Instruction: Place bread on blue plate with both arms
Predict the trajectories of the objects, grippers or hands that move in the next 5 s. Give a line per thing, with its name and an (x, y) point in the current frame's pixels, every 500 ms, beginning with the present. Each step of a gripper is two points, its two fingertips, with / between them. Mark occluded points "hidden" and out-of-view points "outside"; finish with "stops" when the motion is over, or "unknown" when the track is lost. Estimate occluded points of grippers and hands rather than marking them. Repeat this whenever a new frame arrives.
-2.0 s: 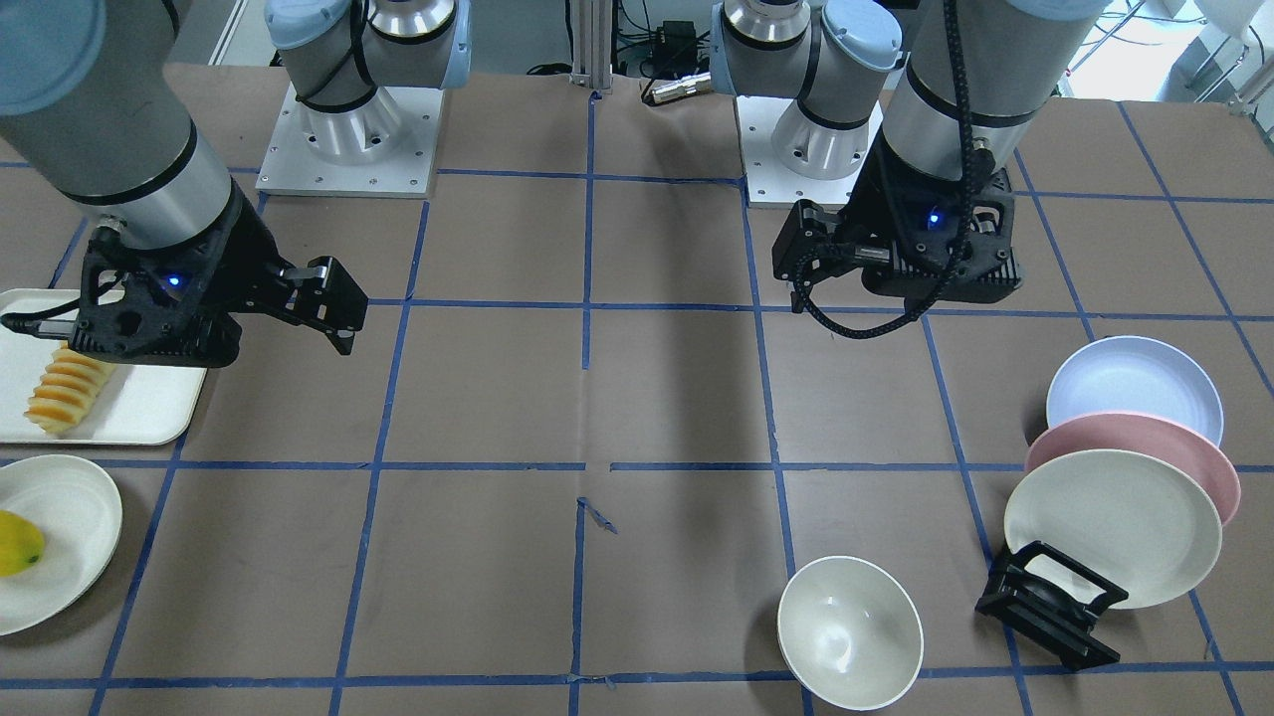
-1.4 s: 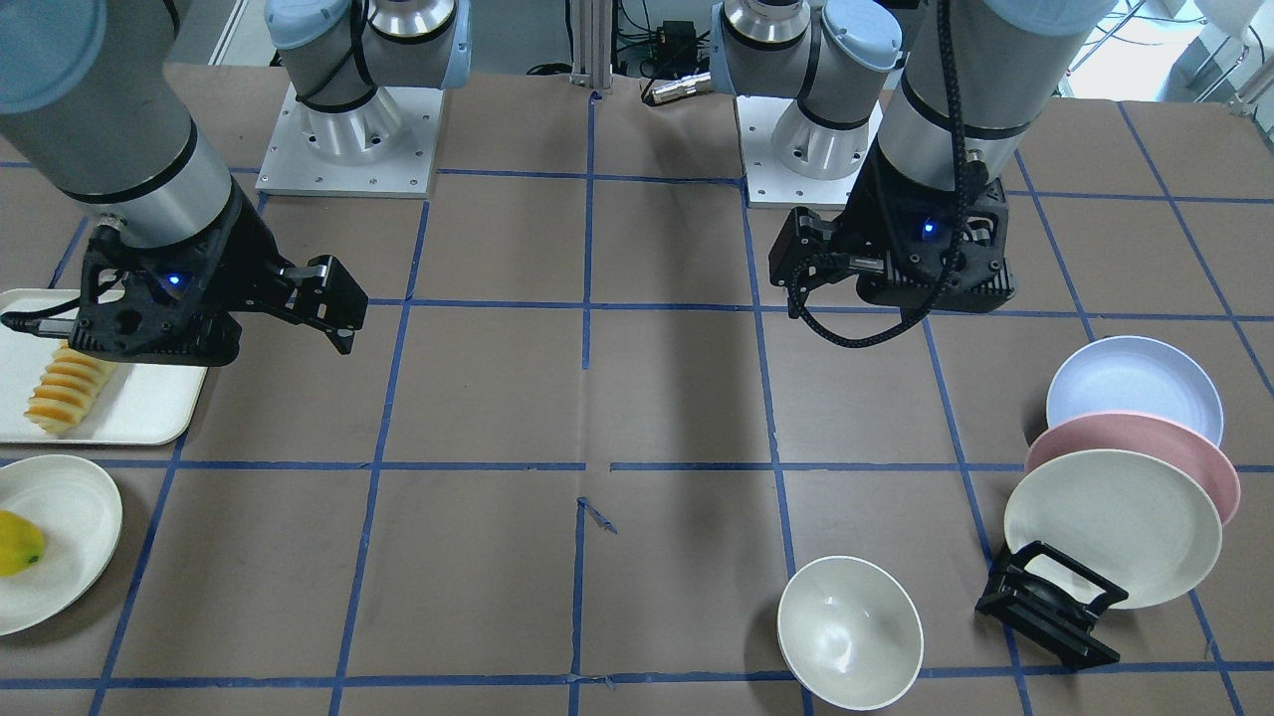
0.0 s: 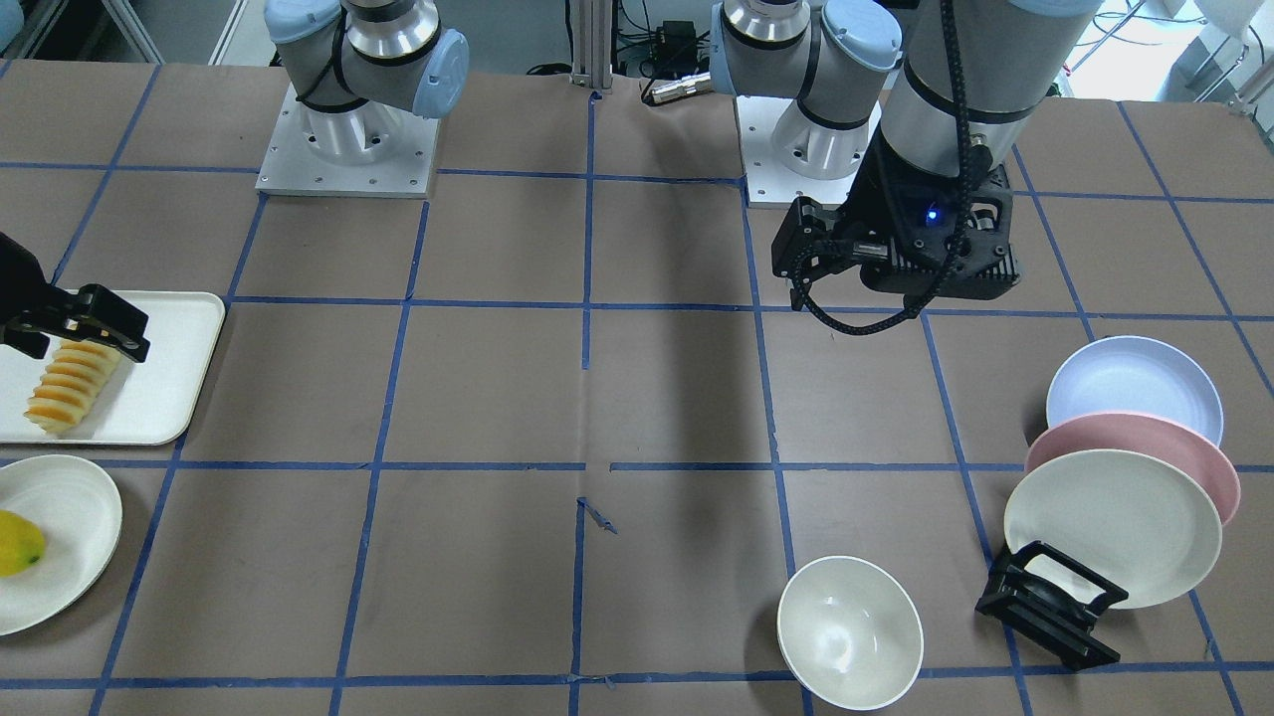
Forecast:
blue plate: (1135, 404) (1135, 404) (1135, 404) (1135, 404) (1135, 404) (1135, 404) (1135, 403) (1144, 388) (1175, 341) (1205, 295) (1128, 290)
robot's left gripper: (906, 310)/(803, 303) (1024, 276)/(923, 282) (1204, 256)/(1131, 282) (1234, 292)/(1189, 334) (1212, 302)/(1175, 348) (1199, 331)/(1175, 362) (1183, 351)/(1169, 368) (1185, 365)/(1185, 365) (1213, 355)/(1213, 355) outside outside
robot's right gripper: (133, 354)/(40, 350) (98, 363)/(13, 357) (103, 359)/(25, 358) (108, 359)/(35, 360) (124, 356)/(54, 357) (119, 358)/(60, 359) (92, 361)/(82, 361) (77, 365)/(68, 365) (75, 367)/(68, 367) (63, 367)/(55, 367) (72, 357)/(64, 357)

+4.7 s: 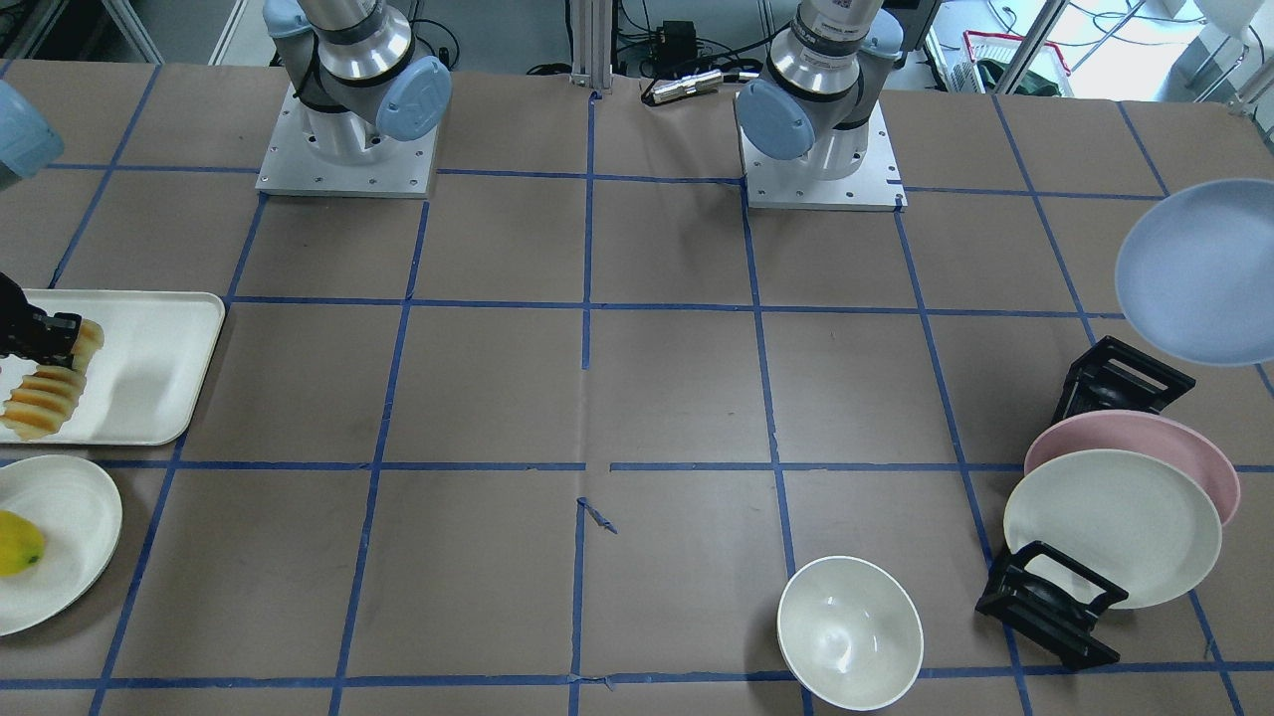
ridged yellow bread: (52, 380) (76, 366) (99, 353) (134, 354) (180, 369) (270, 390) (400, 417) (510, 436) (575, 437) stops
blue plate: (1220, 273) (1039, 307) (857, 342) (723, 382) (638, 427) (597, 450) (594, 456) stops
robot's left gripper: outside (1229, 225)/(1229, 225) (979, 318)/(979, 318) (767, 423)/(767, 423) (688, 457)/(688, 457) (662, 481)/(658, 479) (693, 496)/(641, 469) (756, 437)/(679, 404) (814, 349)/(729, 325) (841, 326)/(753, 304) (851, 315)/(762, 295)
robot's right gripper: (68, 363)/(60, 363) (73, 348)/(65, 348) (107, 331)/(99, 331) (144, 320)/(135, 320) (192, 342)/(183, 343) (291, 372)/(283, 372) (412, 404)/(404, 404) (531, 406)/(524, 407) (590, 412)/(583, 412) (598, 422)/(545, 420) (495, 428)/(415, 427)

